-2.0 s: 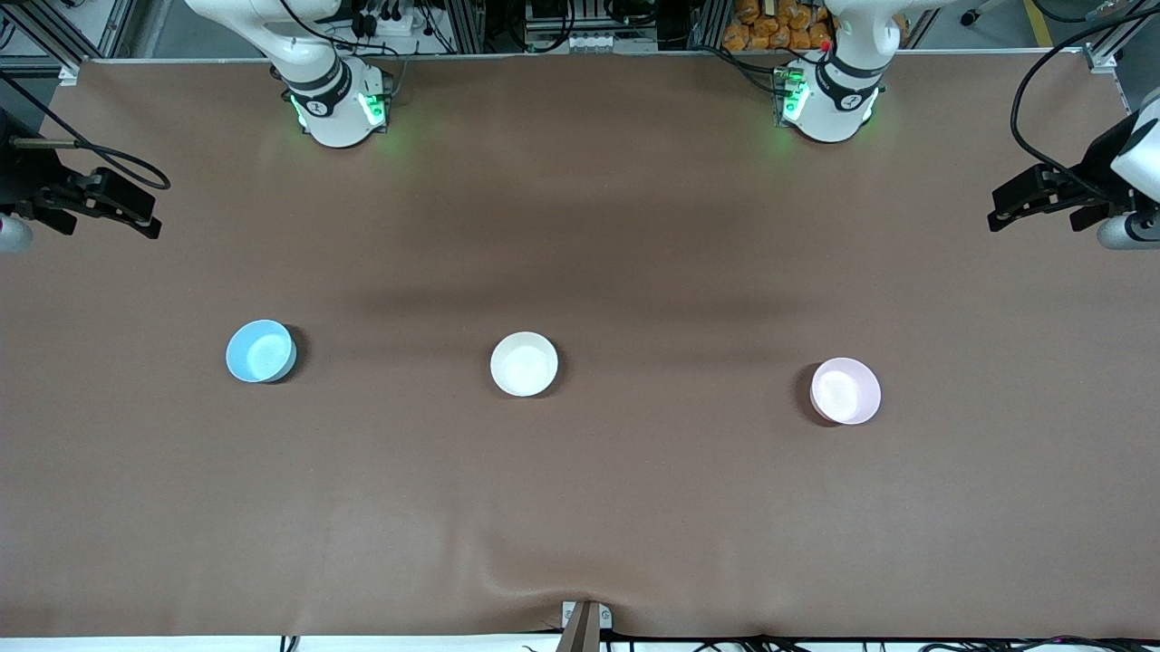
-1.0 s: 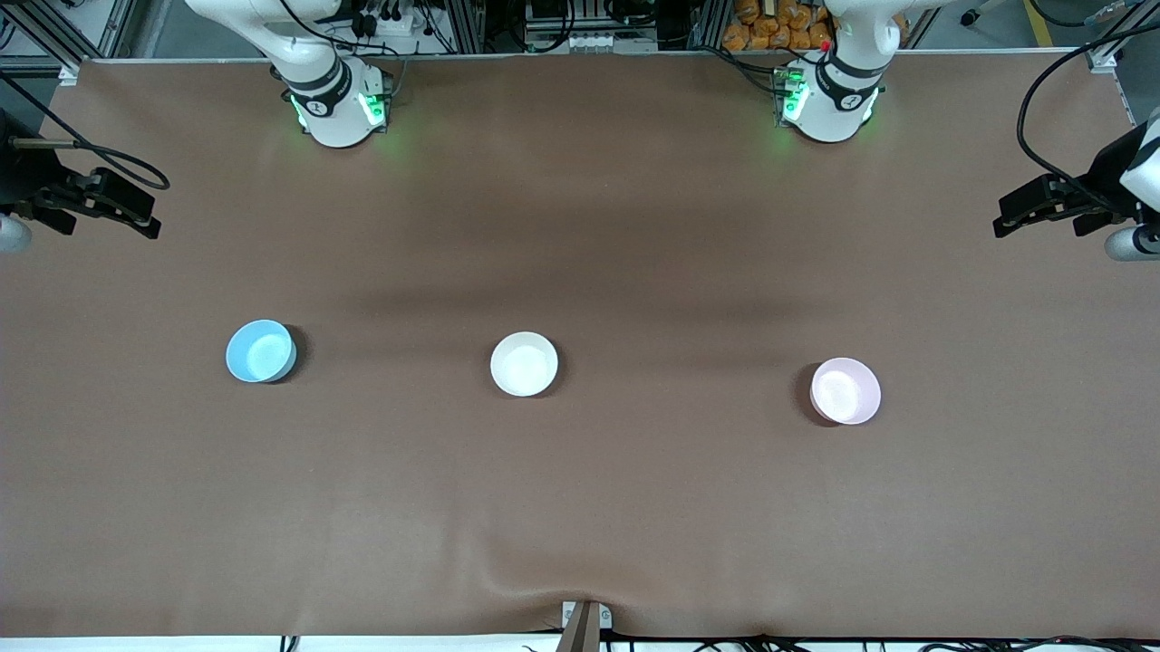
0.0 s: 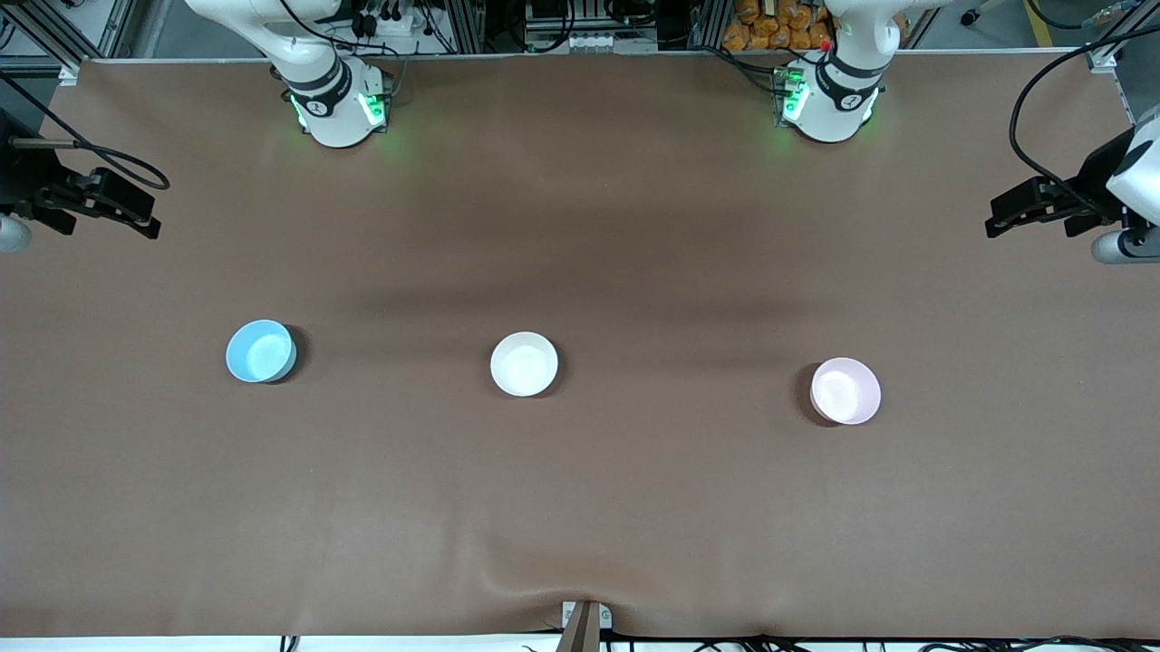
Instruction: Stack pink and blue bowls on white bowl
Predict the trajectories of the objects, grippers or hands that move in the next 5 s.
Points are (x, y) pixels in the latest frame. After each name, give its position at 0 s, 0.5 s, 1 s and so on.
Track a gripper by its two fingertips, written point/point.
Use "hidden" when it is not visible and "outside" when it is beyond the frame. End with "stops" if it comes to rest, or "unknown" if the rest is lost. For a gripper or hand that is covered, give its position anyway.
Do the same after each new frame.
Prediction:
robot's left gripper: (991, 232)/(1063, 230) (990, 232)/(1062, 230) (990, 232)/(1062, 230) (990, 232)/(1062, 230) (990, 232)/(1062, 230) (996, 232)/(1068, 230) (1006, 233)/(1077, 229) (967, 275)/(1033, 273) (898, 339)/(952, 337) (860, 354)/(905, 352) (855, 378)/(885, 376)

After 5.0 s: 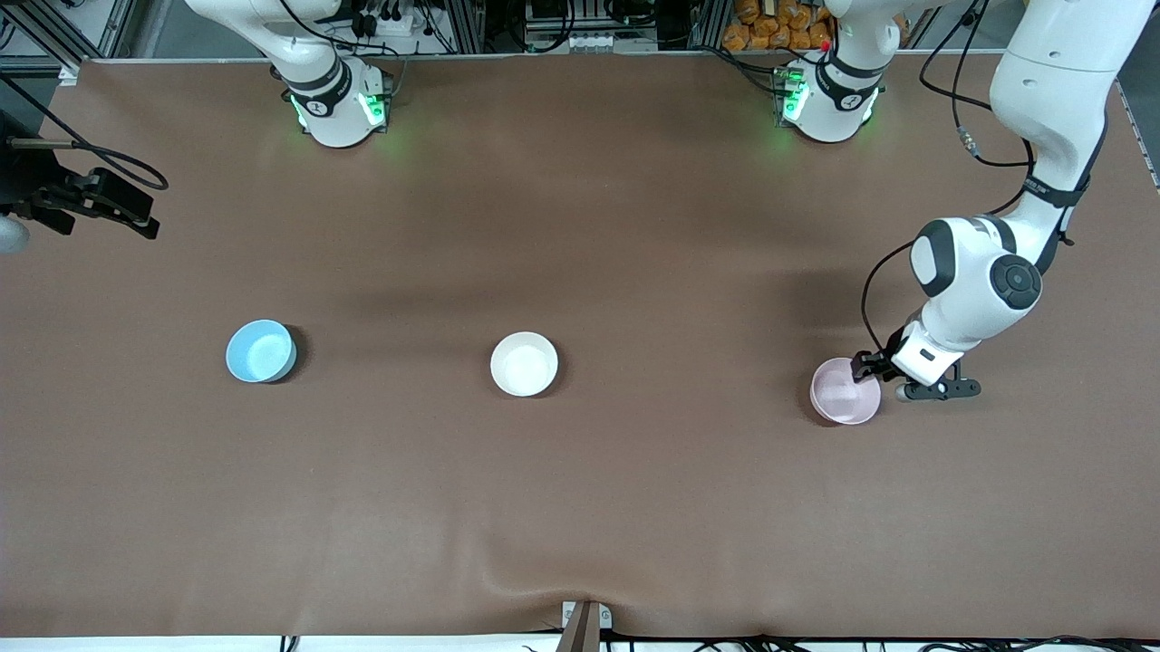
pink bowl: (845, 391) (839, 384) (726, 364) (610, 343) (574, 344) (548, 347) (528, 352) (532, 360) stops
robot's left gripper: (856, 378)/(884, 377) (864, 386)/(865, 386) (782, 376)/(783, 376) (640, 341)/(641, 341) (570, 347)/(572, 347) (557, 347)/(559, 346) (554, 345)/(557, 344) (541, 356)/(579, 349) (661, 347)/(718, 326) (862, 281)/(930, 262) (944, 248)/(1013, 233)
robot's right gripper: (75, 228)/(153, 232) (73, 228)/(151, 232) (70, 228)/(148, 232) (70, 228)/(148, 232) (70, 228)/(147, 232) (69, 228)/(147, 232) (69, 228)/(147, 232) (69, 228)/(147, 233) (85, 258)/(157, 264) (92, 320)/(155, 321) (152, 359)/(204, 355)

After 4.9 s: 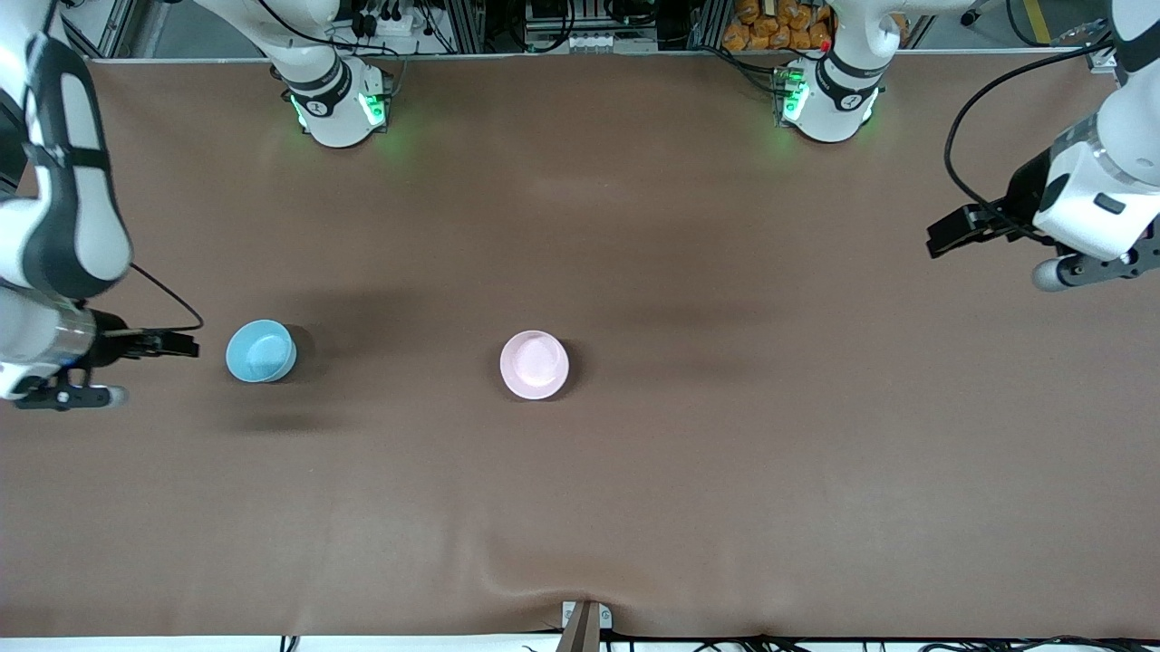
blue bowl: (261, 351) (261, 351) (261, 351) (261, 352) (261, 357) (307, 361) (406, 372) (497, 375) (521, 369) (532, 365) (536, 362)
robot's left gripper: (934, 251)/(1003, 235) (962, 244)/(1032, 232) stops
robot's right gripper: (139, 353)/(193, 351) (178, 360)/(224, 354) (200, 362)/(225, 358) (217, 361)/(234, 358) (229, 360)/(230, 359) (263, 356)/(264, 356) (384, 357)/(385, 358) (471, 356)/(472, 357) (493, 350)/(493, 350) (502, 348)/(503, 348) (509, 346)/(510, 347)

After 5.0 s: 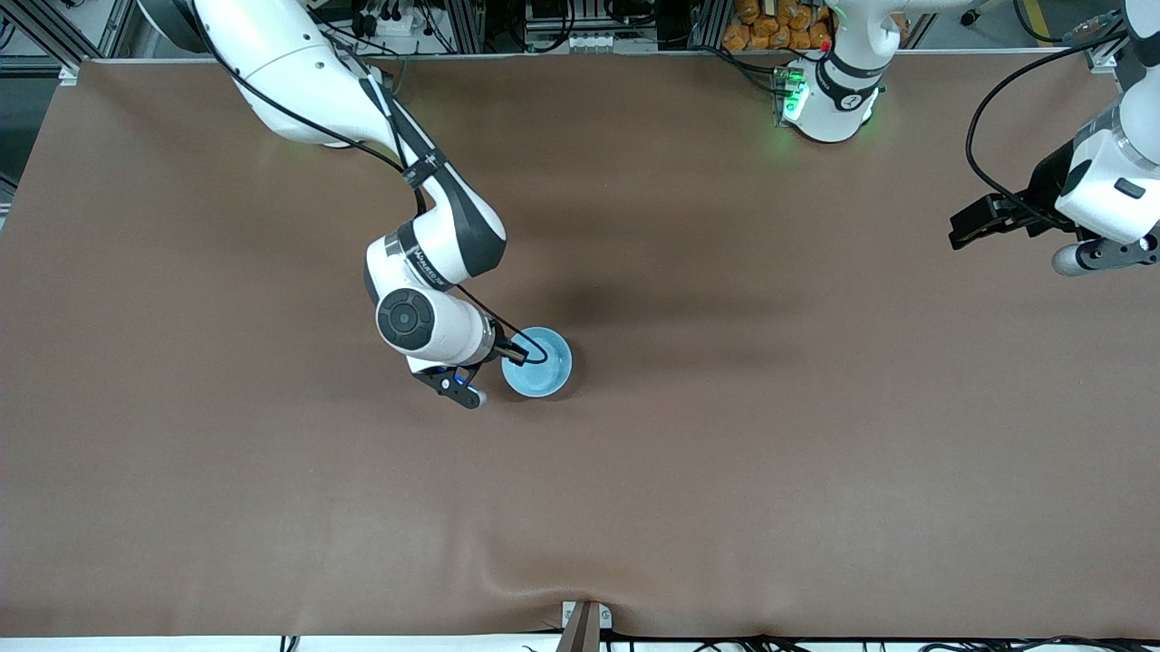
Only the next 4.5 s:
robot's left gripper: (956, 243)/(1025, 230) (956, 243)/(1025, 230) (956, 243)/(1025, 231) (955, 244)/(1024, 231) (955, 244)/(1024, 231) (955, 244)/(1023, 232) (955, 244)/(1024, 231) (955, 244)/(1024, 231) (948, 242)/(1018, 230) (887, 251)/(957, 246)
robot's right gripper: (509, 346)/(510, 346) (500, 346)/(509, 350) (477, 338)/(516, 360) (387, 358)/(435, 384) (245, 370)/(303, 386) (101, 300)/(177, 307) (72, 247)/(151, 253) (61, 231)/(143, 237) (67, 227)/(147, 230) (73, 218)/(152, 219)

